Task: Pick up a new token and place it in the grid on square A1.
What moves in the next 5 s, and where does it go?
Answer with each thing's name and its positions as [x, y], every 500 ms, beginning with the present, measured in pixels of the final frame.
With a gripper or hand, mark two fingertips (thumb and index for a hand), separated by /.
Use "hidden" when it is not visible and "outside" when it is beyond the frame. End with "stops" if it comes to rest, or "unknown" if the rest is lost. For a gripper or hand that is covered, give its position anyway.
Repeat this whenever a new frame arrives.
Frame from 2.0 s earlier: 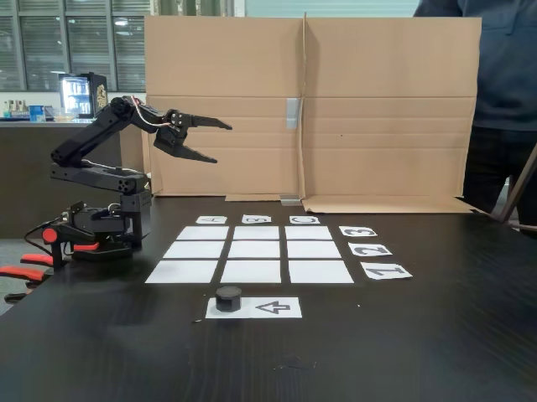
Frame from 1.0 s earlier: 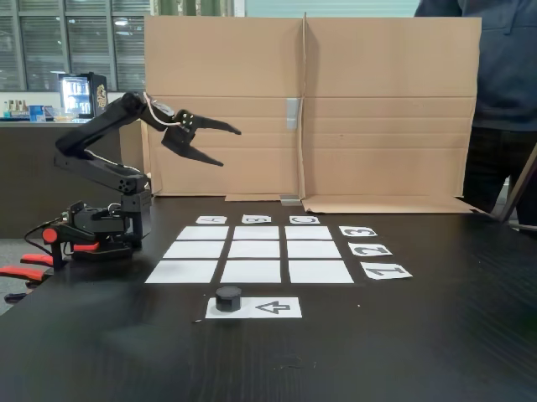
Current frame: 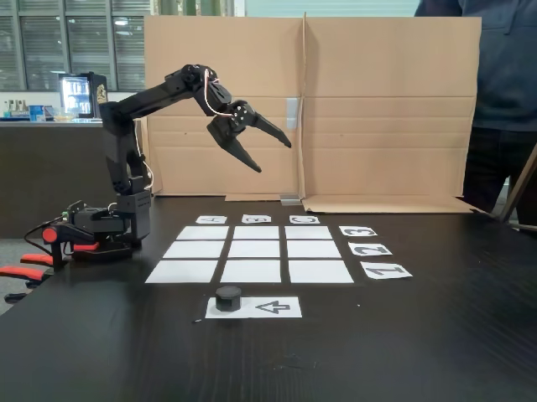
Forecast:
robot gripper: [261, 172]/[291, 147] [258, 191]/[289, 168] [243, 226]/[276, 210] [223, 254]/[260, 246] [203, 265]/[242, 265] [210, 267]/[249, 263] [212, 272]/[254, 268] [211, 281]/[253, 279] [207, 291]/[247, 290] [207, 301]/[249, 300] [210, 304]/[251, 305]

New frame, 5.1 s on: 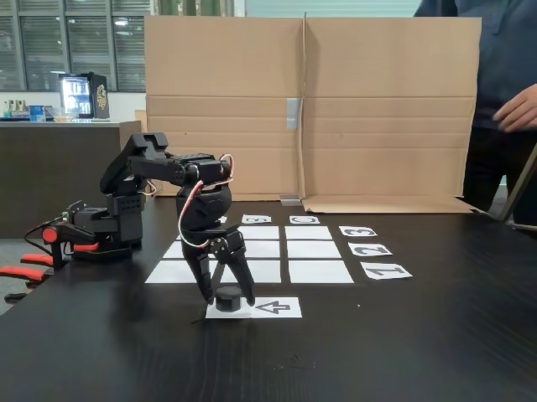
black cylindrical token: [228, 299] [228, 299] [228, 299] [219, 296] [221, 274] [237, 210] [219, 188] [203, 222] [194, 235] [186, 248] [183, 257]
gray duct tape roll: hidden [486, 115] [493, 120] [493, 131] [494, 144] stops
robot gripper: [211, 304]/[252, 306] [209, 303]/[251, 305] [209, 302]/[246, 306] [209, 302]/[234, 304] [211, 279]/[237, 281] [228, 218]/[254, 214] [209, 195]/[233, 190] [193, 229]/[216, 225] [184, 241]/[208, 239] [175, 254]/[199, 253] [173, 262]/[197, 261]
hand on the left: outside [483, 90]/[472, 121] [482, 94]/[475, 126] [491, 102]/[483, 129] [492, 117]/[484, 142] stops
hand on the right: [493, 118]/[499, 127] [491, 94]/[480, 136] [498, 93]/[484, 142] [500, 104]/[492, 141] [497, 117]/[499, 148] stops

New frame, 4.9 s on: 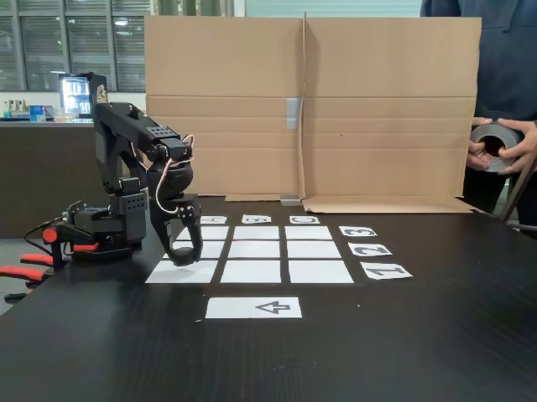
robot gripper: [174, 261]/[197, 260] [171, 266]/[194, 267] [170, 267]/[194, 268] [172, 260]/[201, 260] [174, 253]/[208, 250] [183, 231]/[221, 223] [214, 174]/[246, 153] [238, 141]/[259, 110] [239, 137]/[255, 104] [240, 134]/[251, 98] [237, 136]/[245, 100]

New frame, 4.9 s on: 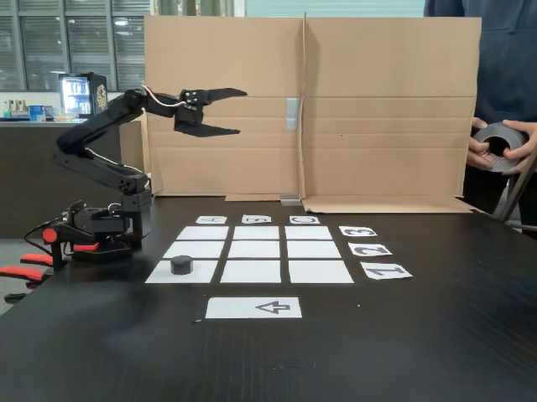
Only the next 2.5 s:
robot gripper: [241, 131]/[248, 94] [225, 150]/[237, 119] [220, 151]/[232, 121] [220, 143]/[228, 110] stops

